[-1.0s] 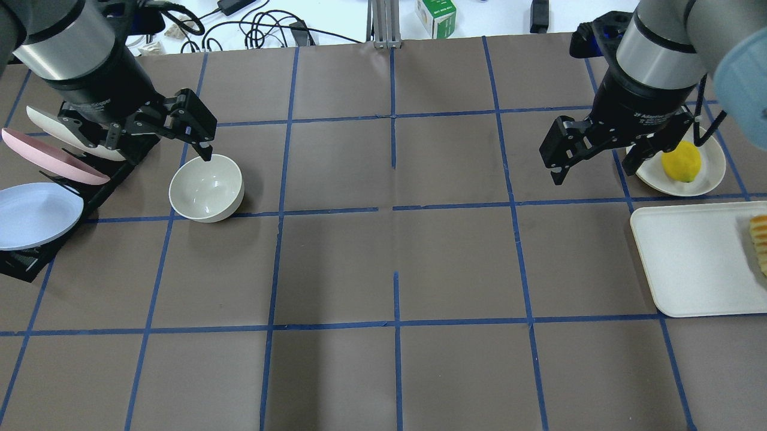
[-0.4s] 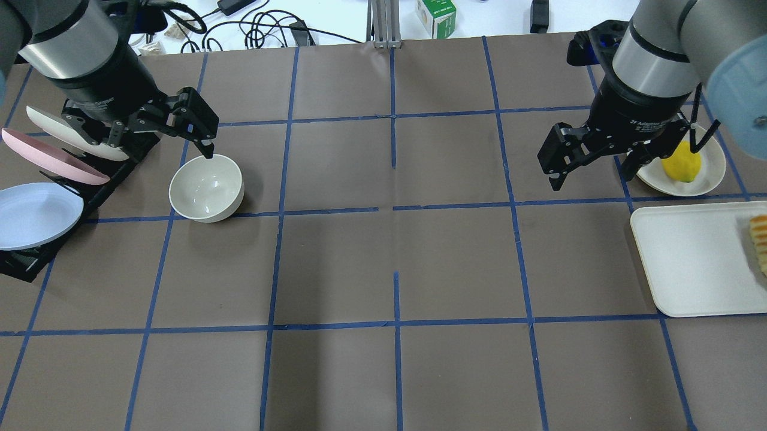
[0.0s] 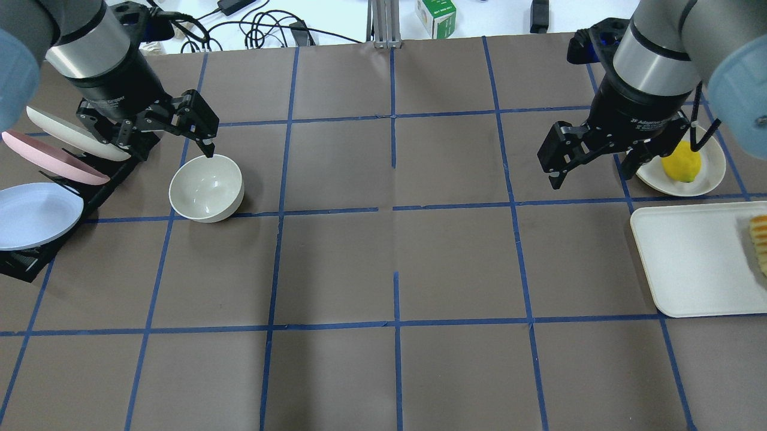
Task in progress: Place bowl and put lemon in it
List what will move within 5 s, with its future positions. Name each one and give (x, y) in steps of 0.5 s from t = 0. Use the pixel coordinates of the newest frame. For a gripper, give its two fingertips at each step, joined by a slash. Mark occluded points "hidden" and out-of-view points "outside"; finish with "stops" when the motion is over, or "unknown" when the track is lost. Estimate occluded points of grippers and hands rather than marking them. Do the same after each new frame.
white bowl: (206, 188) (206, 188) (206, 188) (206, 188) (205, 190) (210, 186) (280, 175) (351, 177) (377, 183) (385, 187) (386, 188)
yellow lemon: (681, 160) (681, 160) (681, 160) (681, 160) (681, 160) (681, 160) (681, 160) (682, 161) (686, 162) (656, 151) (595, 141)
robot's left gripper: (149, 156)/(209, 153) (129, 172)/(177, 170) (148, 194)/(189, 192) (165, 198)/(201, 196) (184, 200)/(186, 200) (191, 184)/(191, 184) (251, 178)/(251, 178) (326, 187)/(326, 187) (350, 197)/(350, 197) (358, 198)/(358, 198) (310, 185)/(343, 179)
robot's right gripper: (555, 184)/(620, 176) (590, 164)/(656, 160) (674, 158)/(737, 158) (721, 162)/outside (707, 160)/(754, 152) (687, 160)/(730, 152) (669, 164)/(709, 157) (664, 166)/(700, 160) (671, 166)/(698, 162) (639, 151)/(669, 149) (577, 144)/(611, 144)

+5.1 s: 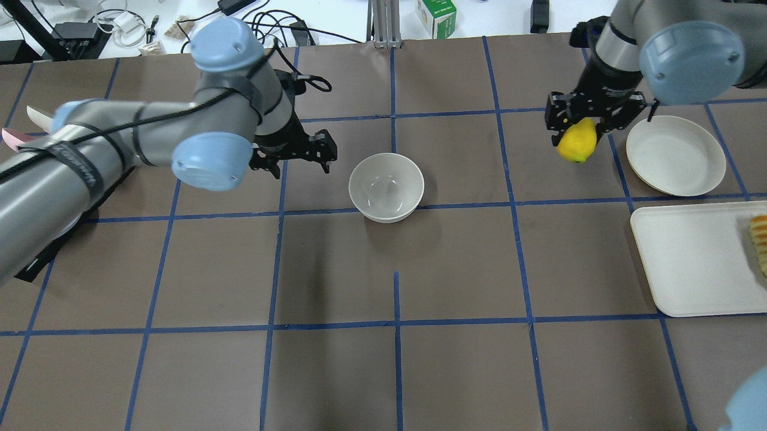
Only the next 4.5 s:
yellow lemon: (578, 140) (480, 152) (408, 170) (387, 186) (382, 195) stops
robot's left gripper: (285, 176)/(325, 171) (181, 154)/(234, 151) (150, 152)/(209, 151) (150, 145)/(210, 143) (150, 145)/(210, 143) (146, 142)/(207, 139) (141, 137)/(203, 134) (140, 129)/(202, 125) (143, 133)/(205, 128) (144, 134)/(206, 129)
robot's right gripper: (555, 144)/(589, 144) (458, 153)/(491, 156) (394, 169)/(425, 172) (371, 185)/(400, 188) (369, 196)/(397, 199) (365, 195)/(405, 199) (387, 173)/(432, 178) (478, 154)/(534, 162) (522, 160)/(587, 168) (534, 163)/(601, 170)

